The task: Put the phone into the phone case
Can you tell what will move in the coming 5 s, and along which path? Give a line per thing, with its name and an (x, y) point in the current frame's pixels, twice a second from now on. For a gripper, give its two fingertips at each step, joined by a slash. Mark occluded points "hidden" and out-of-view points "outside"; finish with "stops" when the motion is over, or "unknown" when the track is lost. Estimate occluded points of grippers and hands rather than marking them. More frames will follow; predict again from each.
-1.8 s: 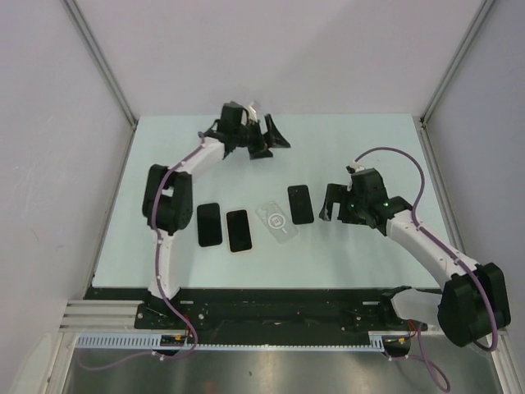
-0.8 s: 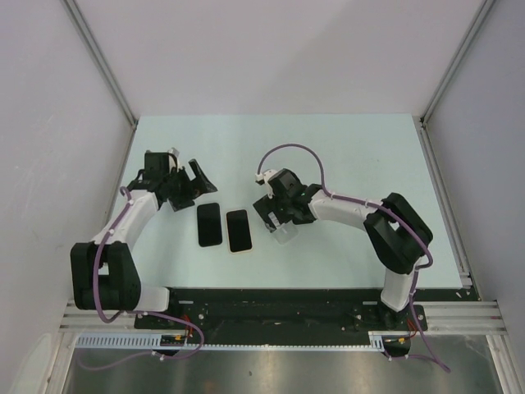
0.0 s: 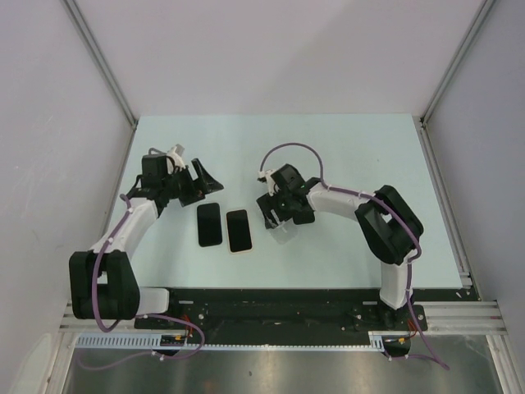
clear phone case: (276, 222) (268, 214) (272, 216) (274, 209) (275, 203) (274, 202) (278, 200) (269, 215) (276, 229) stops
robot's left gripper: (205, 196)/(222, 186) (229, 189)/(239, 186) (248, 196)/(259, 193) (246, 184)/(256, 191) (253, 180)/(260, 190) (261, 186)/(262, 187) (261, 190)/(261, 190) (256, 193)/(256, 193) (260, 210)/(260, 210) (259, 207)/(265, 217) (212, 154)/(238, 166)
robot's right gripper: (269, 225)/(284, 215) (264, 214)/(271, 216) (269, 210)/(271, 216) (275, 200)/(275, 213) (276, 194)/(274, 207) (272, 194)/(270, 208) (281, 193)/(279, 208) (297, 187)/(315, 193) (311, 209)/(334, 213) (304, 208)/(328, 211) (292, 205)/(317, 204)

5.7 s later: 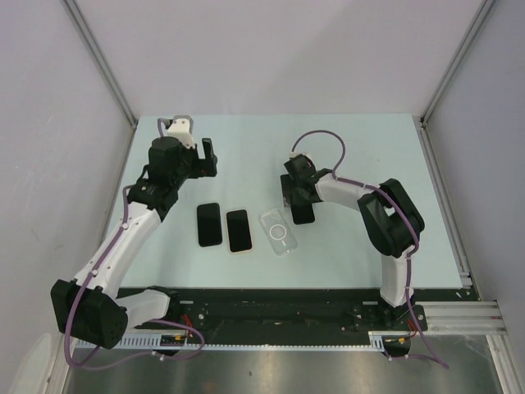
black phone: (301, 204) (302, 204) (300, 208) (294, 217) (293, 217) (291, 218) (289, 217) (278, 216) (273, 215) (274, 219) (275, 223)
robot's left gripper: (187, 157)/(215, 158) (201, 161)/(225, 165) (230, 166)/(245, 183) (261, 176)/(267, 198) (275, 186)/(275, 208) (275, 197)/(273, 216) (274, 211)/(274, 215) (273, 215)/(272, 218) (268, 210)/(268, 213) (268, 215)/(268, 217) (269, 203)/(267, 225)
robot's right gripper: (291, 204)/(312, 201) (294, 204)/(312, 200) (293, 204)/(308, 203) (288, 213)/(298, 214) (286, 212)/(294, 214) (281, 215)/(286, 216) (282, 211)/(288, 212) (286, 197)/(295, 192) (286, 221)/(291, 214) (278, 219)/(283, 207) (276, 220)/(276, 220)

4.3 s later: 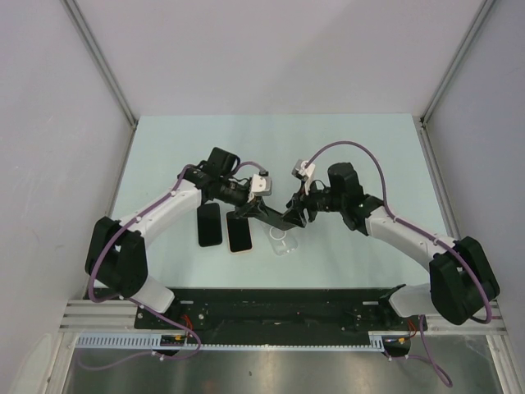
clear phone case: (278, 231) (278, 231) (278, 231) (278, 231) (278, 231) (278, 231) (278, 231) (278, 230) (285, 229) (291, 227) (294, 227)
black phone: (273, 218) (274, 222) (279, 222) (285, 226) (284, 231) (281, 228) (280, 228) (277, 229) (284, 228) (291, 226) (294, 226)
robot's left gripper: (268, 213)/(268, 216) (267, 214)/(267, 217) (263, 177)/(268, 204) (233, 156)/(234, 157) (254, 211)/(254, 211) (253, 217)/(253, 217) (259, 223)/(259, 223) (259, 223)/(259, 223) (259, 222)/(263, 222) (258, 218)/(268, 219) (266, 216)/(277, 216)
robot's right gripper: (280, 218)/(286, 206) (277, 217)/(277, 216) (283, 223)/(283, 223) (290, 222)/(290, 222) (289, 228)/(289, 228) (286, 225)/(286, 225) (285, 224)/(285, 224) (282, 226)/(282, 226) (283, 226)/(291, 227) (286, 220)/(305, 224) (293, 219)/(313, 223)

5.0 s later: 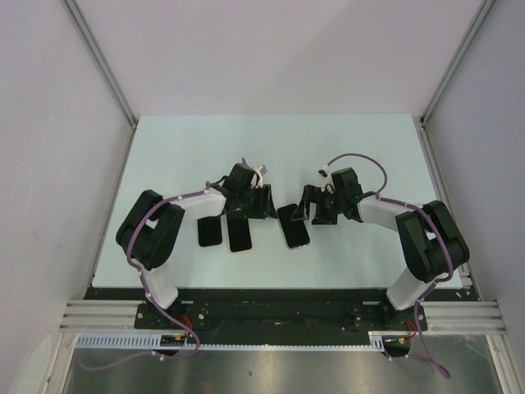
clear phone case: (294, 227) (293, 228) (292, 230) (291, 231) (291, 231) (291, 231) (291, 232) (292, 230) (293, 219) (292, 205) (293, 201)
black phone: (294, 226) (293, 227) (292, 229) (291, 230) (291, 231) (290, 231) (291, 231) (292, 230) (293, 218) (292, 204) (293, 200)
robot's left gripper: (267, 217)/(277, 216) (272, 219)/(282, 219) (277, 222)/(279, 222) (279, 224)/(280, 223) (280, 224)/(281, 224) (282, 224)/(283, 223) (283, 223)/(285, 223) (278, 223)/(287, 221) (269, 202)/(282, 200) (279, 200)/(286, 199) (281, 195)/(286, 195)
robot's right gripper: (293, 218)/(312, 222) (286, 215)/(302, 219) (285, 214)/(299, 222) (287, 217)/(296, 225) (290, 218)/(294, 223) (295, 222)/(295, 222) (294, 223)/(296, 225) (294, 226)/(295, 226) (298, 209)/(298, 209) (297, 197)/(297, 197) (297, 192)/(297, 193)

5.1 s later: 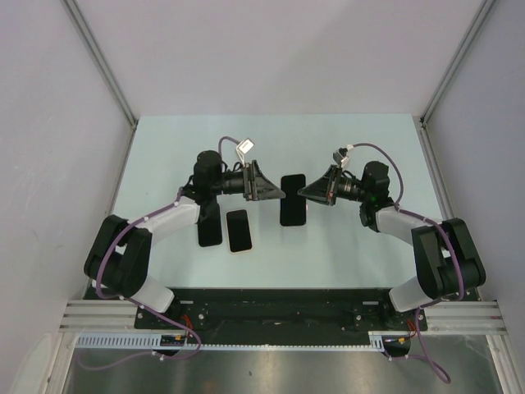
clear phone case: (293, 200) (294, 203) (296, 203) (298, 205) (300, 205) (300, 203) (299, 202) (296, 208) (298, 224) (295, 226) (284, 231)
black phone: (293, 199) (294, 203) (296, 203) (298, 205) (300, 204) (300, 203) (299, 202) (296, 208) (298, 224) (295, 226) (284, 231)
robot's left gripper: (281, 195)/(286, 195) (283, 203)/(291, 202) (288, 199)/(289, 198) (291, 200)/(291, 200) (293, 199)/(293, 199) (293, 196)/(293, 196) (292, 196)/(292, 196) (290, 201)/(290, 201) (292, 218)/(292, 218) (281, 215)/(289, 214) (231, 185)/(254, 187)
robot's right gripper: (297, 193)/(298, 193) (300, 197)/(300, 197) (300, 196)/(300, 196) (300, 199)/(303, 204) (300, 206)/(306, 211) (300, 218)/(306, 221) (305, 221)/(305, 221) (304, 218)/(307, 220) (305, 211)/(305, 212) (305, 212)/(305, 212) (287, 220)/(288, 221)

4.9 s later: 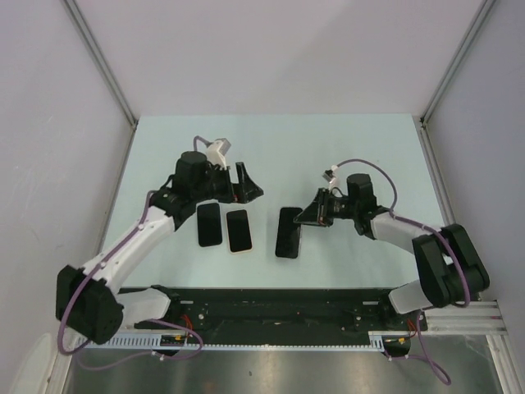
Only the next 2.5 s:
clear phone case: (289, 232) (271, 228) stops
black phone: (289, 232) (271, 227) stops
robot's left gripper: (241, 190)/(262, 191) (224, 190)/(248, 193) (223, 190)/(247, 194) (226, 187)/(250, 192) (230, 186)/(249, 196) (231, 190)/(250, 200)
robot's right gripper: (294, 220)/(295, 221) (275, 216)/(276, 216) (275, 212)/(281, 215) (281, 199)/(297, 203) (296, 207)/(315, 207) (307, 204)/(326, 205)

